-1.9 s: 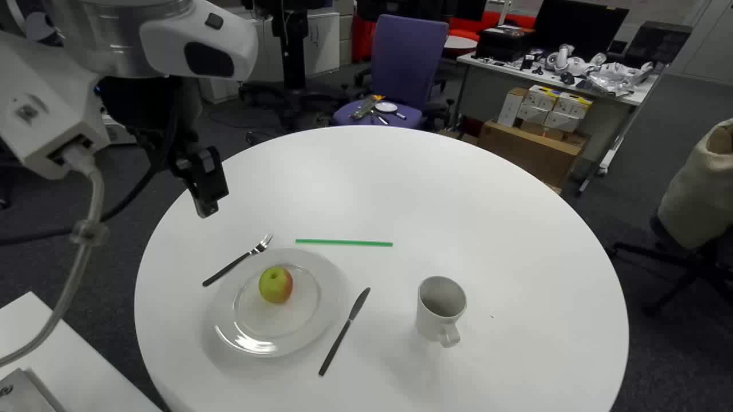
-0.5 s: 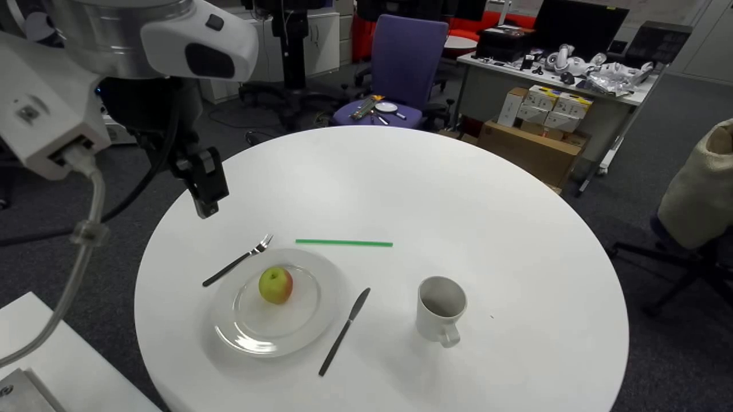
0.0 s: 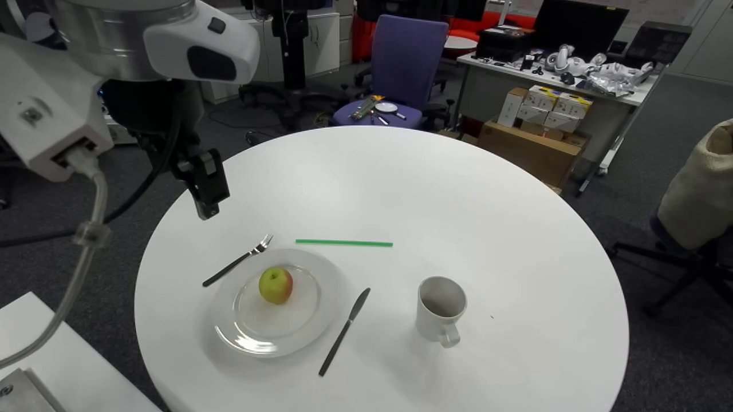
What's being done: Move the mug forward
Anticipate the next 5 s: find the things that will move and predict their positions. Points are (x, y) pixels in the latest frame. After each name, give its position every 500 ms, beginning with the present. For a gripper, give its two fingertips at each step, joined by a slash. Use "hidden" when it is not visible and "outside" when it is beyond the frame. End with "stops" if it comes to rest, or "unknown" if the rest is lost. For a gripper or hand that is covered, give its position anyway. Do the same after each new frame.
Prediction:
gripper: (212, 215)/(169, 175) (264, 218)/(224, 182) (315, 231)/(270, 203) (353, 226)/(307, 203) (355, 225)/(309, 202) (379, 223)/(334, 198) (413, 246)/(368, 222) (432, 268)/(391, 240) (431, 271)/(391, 243) (429, 273)/(394, 244) (431, 283)/(400, 253)

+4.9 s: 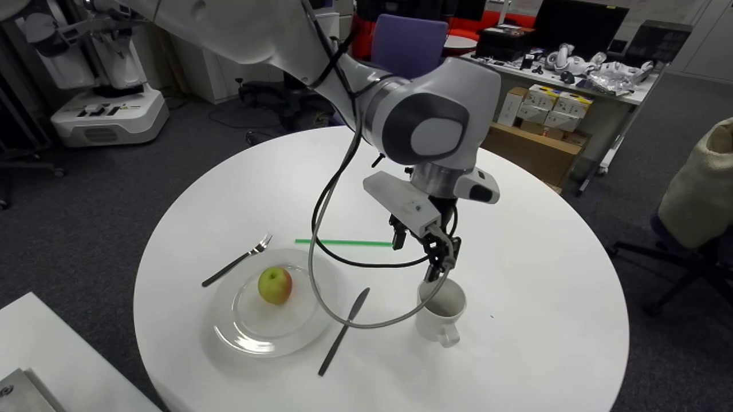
white mug: (440, 310) (440, 310) (440, 310) (440, 310) (440, 310) (439, 308) (438, 305) (437, 300) (432, 288) (428, 276) (427, 272)
gripper: (430, 281)/(399, 252) (436, 287)/(406, 259) (439, 288)/(409, 260) (438, 291)/(408, 263) (436, 294)/(406, 266) (434, 297)/(409, 272) (427, 291)/(419, 282) (426, 285)/(423, 283) (423, 281)/(419, 278) (414, 266)/(410, 264) (412, 262)/(408, 261)

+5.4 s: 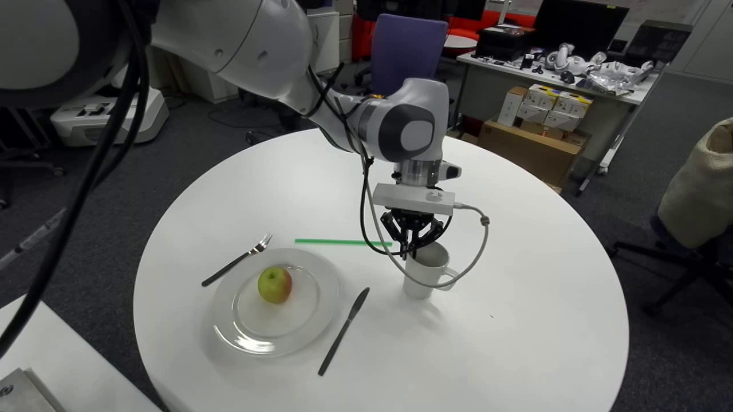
white mug: (427, 270) (425, 269) (418, 276) (411, 284) (404, 292) (404, 288) (405, 283) (406, 279) (409, 278) (410, 276) (414, 276)
gripper: (411, 261)/(407, 260) (409, 260)/(405, 260) (403, 262)/(399, 261) (392, 271)/(388, 271) (387, 283)/(382, 282) (386, 282)/(381, 281) (388, 277)/(383, 276) (388, 271)/(383, 271) (391, 272)/(387, 271) (394, 269)/(390, 268) (396, 266)/(392, 265)

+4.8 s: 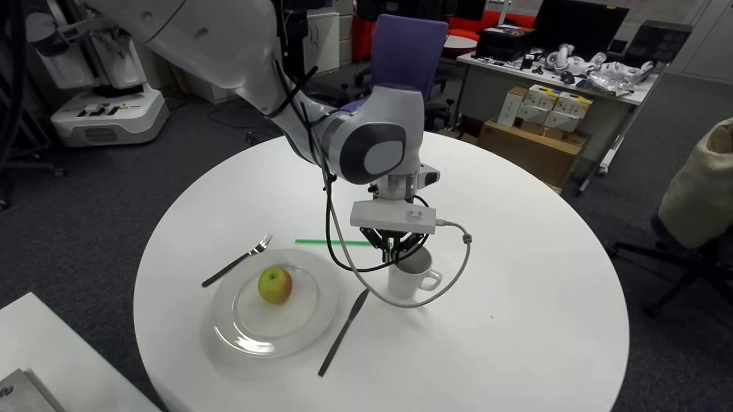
gripper: (394, 264)/(390, 264) (402, 272)/(398, 272) (402, 274)/(397, 273) (398, 272)/(394, 271) (397, 271)/(393, 271) (397, 272)/(389, 270) (410, 269)/(378, 262) (410, 260)/(370, 247) (400, 237)/(361, 218) (371, 223)/(334, 204) (346, 219)/(308, 202)

